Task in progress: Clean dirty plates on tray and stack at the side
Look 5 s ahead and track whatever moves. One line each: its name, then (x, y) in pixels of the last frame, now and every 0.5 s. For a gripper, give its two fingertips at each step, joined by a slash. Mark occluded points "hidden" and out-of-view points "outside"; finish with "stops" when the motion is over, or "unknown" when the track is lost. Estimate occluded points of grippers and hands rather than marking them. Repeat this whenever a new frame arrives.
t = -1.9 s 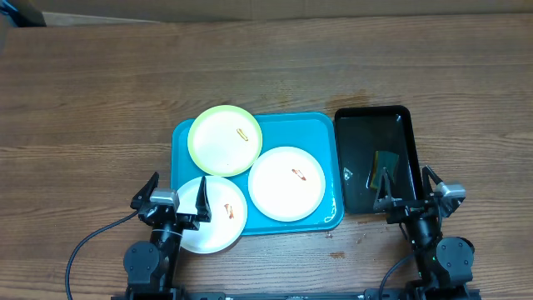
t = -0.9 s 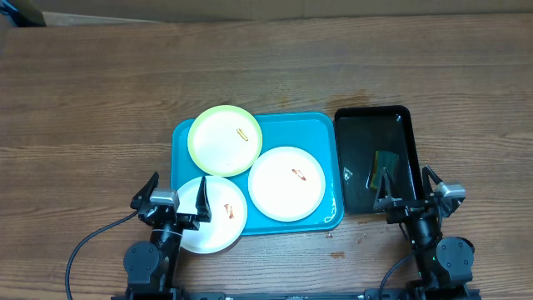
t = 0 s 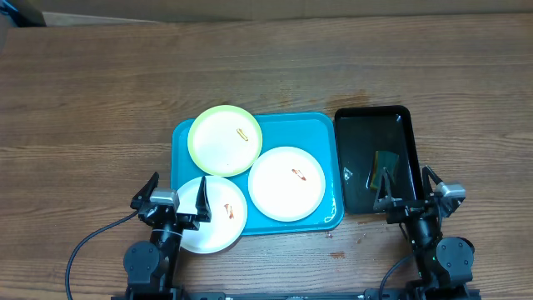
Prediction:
robot's left gripper: (159, 174)/(203, 178) (159, 174)/(203, 178) (160, 171)/(204, 176) (177, 185)/(220, 192) (210, 172)/(235, 168) (225, 184)/(258, 183) (230, 181)/(263, 179) (236, 182)/(261, 180) (241, 187)/(264, 185) (243, 183)/(265, 181) (242, 183)/(266, 181)
robot's right gripper: (383, 171)/(424, 169) (383, 171)/(424, 169) (383, 171)/(424, 169) (383, 171)/(424, 169) (383, 171)/(424, 169) (388, 176)/(429, 172) (398, 144)/(451, 148) (387, 142)/(435, 150) (380, 159)/(419, 169) (374, 179)/(404, 190) (365, 182)/(401, 193)

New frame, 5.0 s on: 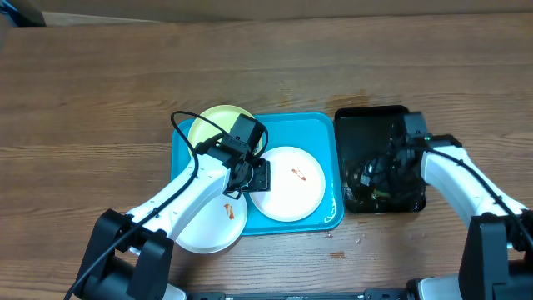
green and yellow sponge: (383, 181) (385, 180) (383, 179) (382, 178) (381, 178) (383, 177) (370, 174) (332, 172) (320, 173) (314, 175) (312, 178)
robot's left gripper: (242, 183)/(266, 181) (243, 181)/(267, 180) (244, 180)/(262, 179) (250, 182)/(252, 182) (247, 182)/(255, 182) (251, 184)/(251, 184) stops
robot's right gripper: (365, 182)/(401, 193) (369, 167)/(400, 174) (368, 171)/(401, 178) (380, 181)/(380, 181) (383, 174)/(384, 174) (387, 172)/(387, 172) (375, 173)/(375, 174) (321, 176)/(321, 175) (315, 165)/(316, 165) (316, 174)/(316, 174) (310, 176)/(310, 176)

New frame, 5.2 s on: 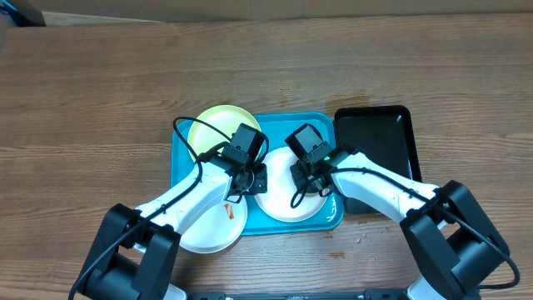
pinkish white plate: (291, 184) (291, 184) (291, 184) (289, 176) (281, 156) (280, 145) (284, 141) (288, 136) (204, 139) (111, 137) (123, 153)
green and yellow sponge: (311, 178) (300, 177) (316, 168) (361, 161) (374, 175) (379, 181) stops
robot's left gripper: (254, 183)/(254, 183) (254, 183)/(254, 183) (254, 184)/(254, 184) (252, 186)/(252, 186) (241, 156)/(241, 156) (246, 131)/(246, 131) (269, 126)/(269, 126) (256, 126)/(256, 126) (160, 114)/(160, 114) (83, 164)/(83, 164) (92, 181)/(116, 152)
robot's right gripper: (309, 176)/(309, 176) (292, 183)/(292, 183) (303, 155)/(303, 155) (375, 162)/(375, 162) (371, 171)/(392, 175) (369, 157)/(404, 165) (373, 163)/(411, 172) (371, 170)/(405, 179) (369, 175)/(401, 184) stops

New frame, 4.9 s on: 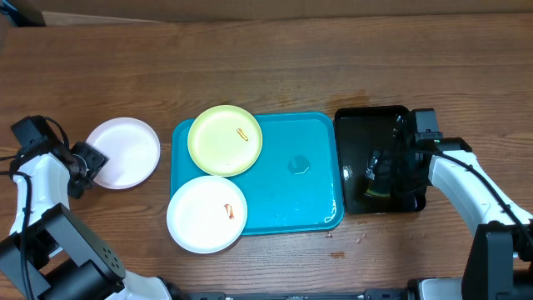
yellow-green plate: (225, 141) (225, 141) (225, 141) (241, 144) (261, 152) (261, 152) (261, 152) (261, 152) (263, 153) (264, 154) (267, 155)
robot's left gripper: (86, 182)/(106, 157) (148, 143)/(167, 131) (187, 147)/(204, 142) (207, 147)/(221, 144) (227, 150)/(241, 150) (222, 149)/(231, 149) (221, 154)/(232, 154) (221, 153)/(232, 153) (222, 153)/(233, 153) (228, 155)/(229, 155) (233, 153)/(233, 153)
robot's right gripper: (368, 173)/(401, 182) (368, 173)/(401, 182) (368, 173)/(401, 182) (368, 174)/(401, 183) (369, 178)/(402, 187) (369, 178)/(402, 187) (372, 185)/(395, 191) (375, 179)/(381, 181) (375, 182)/(377, 182) (380, 184)/(380, 185) (388, 179)/(388, 180)

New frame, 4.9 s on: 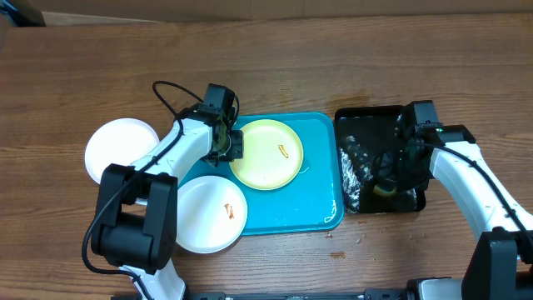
yellow-green plate: (266, 155) (275, 157) (275, 157) (275, 157) (275, 157) (274, 158) (275, 158) (266, 148) (273, 124) (261, 103) (253, 106)
green and yellow sponge: (386, 180) (376, 161) (308, 142) (303, 154) (297, 156) (276, 159) (318, 125) (380, 165) (383, 176) stops
robot's left gripper: (231, 154)/(231, 154) (240, 154)/(240, 154) (240, 154)/(240, 154) (240, 154)/(240, 154) (240, 154)/(240, 154) (240, 154)/(240, 154) (240, 154)/(240, 154) (231, 139)/(232, 139) (242, 121)/(243, 121) (232, 108)/(232, 108) (224, 110)/(224, 111)
robot's right gripper: (388, 180)/(388, 180) (375, 157)/(375, 157) (309, 146)/(309, 146) (302, 157)/(302, 157) (296, 155)/(296, 155) (277, 163)/(277, 163) (320, 130)/(320, 130) (380, 168)/(380, 168) (379, 174)/(393, 178) (367, 172)/(405, 181) (370, 173)/(402, 181)

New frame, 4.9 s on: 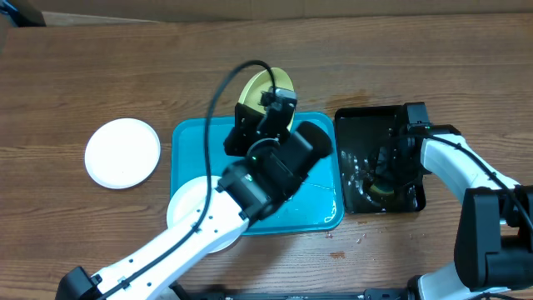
yellow-green plate: (266, 102) (204, 122) (141, 143) (123, 152) stops
white plate: (207, 214) (207, 214) (207, 214) (207, 214) (207, 214) (207, 214) (209, 213) (212, 212) (212, 212) (212, 212) (232, 194)
robot's left gripper: (236, 106)/(236, 106) (113, 140)/(113, 140) (83, 172)/(83, 172) (92, 194)/(118, 160) (120, 225)/(143, 197) (160, 234)/(176, 216) (179, 226)/(190, 217) (198, 220)/(205, 216) (173, 211)/(192, 201) (168, 229)/(194, 214) (193, 211)/(213, 197)
robot's right gripper: (378, 176)/(393, 180) (367, 170)/(405, 179) stops

